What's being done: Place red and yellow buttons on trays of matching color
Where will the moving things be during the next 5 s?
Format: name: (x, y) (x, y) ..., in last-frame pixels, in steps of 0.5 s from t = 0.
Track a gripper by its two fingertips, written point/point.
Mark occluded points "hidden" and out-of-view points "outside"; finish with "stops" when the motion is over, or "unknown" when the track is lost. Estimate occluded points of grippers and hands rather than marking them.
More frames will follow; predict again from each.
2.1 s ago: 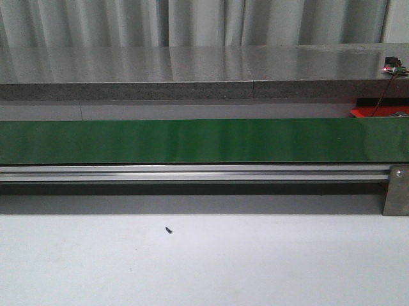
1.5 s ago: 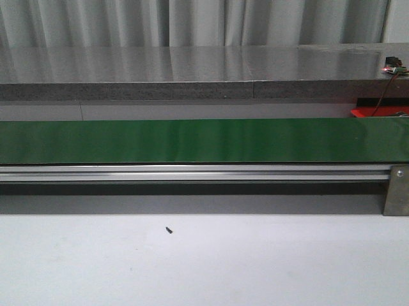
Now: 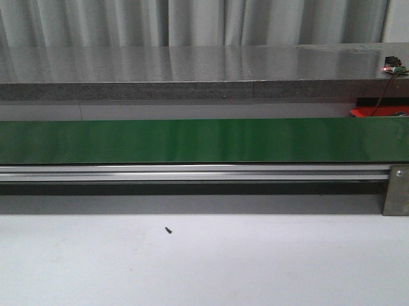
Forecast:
yellow push button: hidden hidden hidden hidden hidden hidden hidden (1, 128) (9, 124) (16, 121) (29, 120)

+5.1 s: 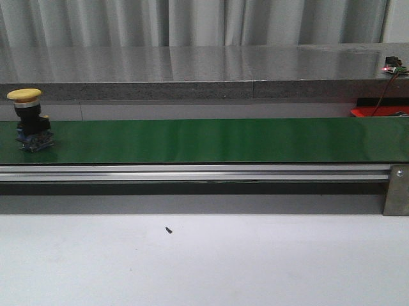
yellow push button: (31, 120) (45, 120) (59, 120) (74, 120) (88, 120) (100, 120) (114, 120) (128, 120) (141, 120) (154, 120) (168, 120)
robot's right gripper: outside outside outside outside outside outside outside (362, 31)/(389, 29) (236, 64)/(271, 59) (188, 98)/(218, 93) (178, 102)/(208, 96)

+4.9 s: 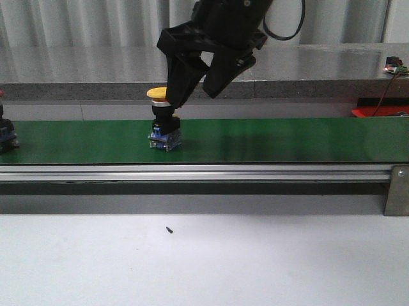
yellow push button: (165, 120) (179, 119) (184, 116) (238, 81) hidden hidden hidden hidden hidden hidden hidden
red push button: (2, 125) (10, 123) (22, 122) (35, 122) (49, 122) (62, 122) (76, 122) (88, 122) (103, 122) (117, 121) (132, 121)
robot's right gripper: (181, 102)/(210, 97) (176, 116)/(202, 110) (181, 117)/(198, 114) (223, 72)/(242, 71) (376, 62)/(398, 63) outside outside outside outside outside (324, 74)/(353, 70)

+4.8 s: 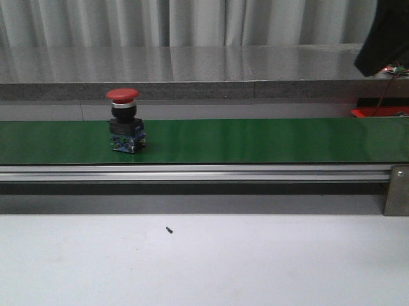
red push button: (126, 121) (141, 121) (156, 121) (172, 121) (179, 120) (240, 88) hidden hidden hidden hidden hidden
robot's right gripper: (369, 69)/(402, 67) (264, 89)/(290, 84) (199, 113)/(223, 105) (167, 124)/(193, 115) (170, 120)/(186, 114) (218, 80)/(234, 77) (351, 61)/(369, 62) outside outside outside outside

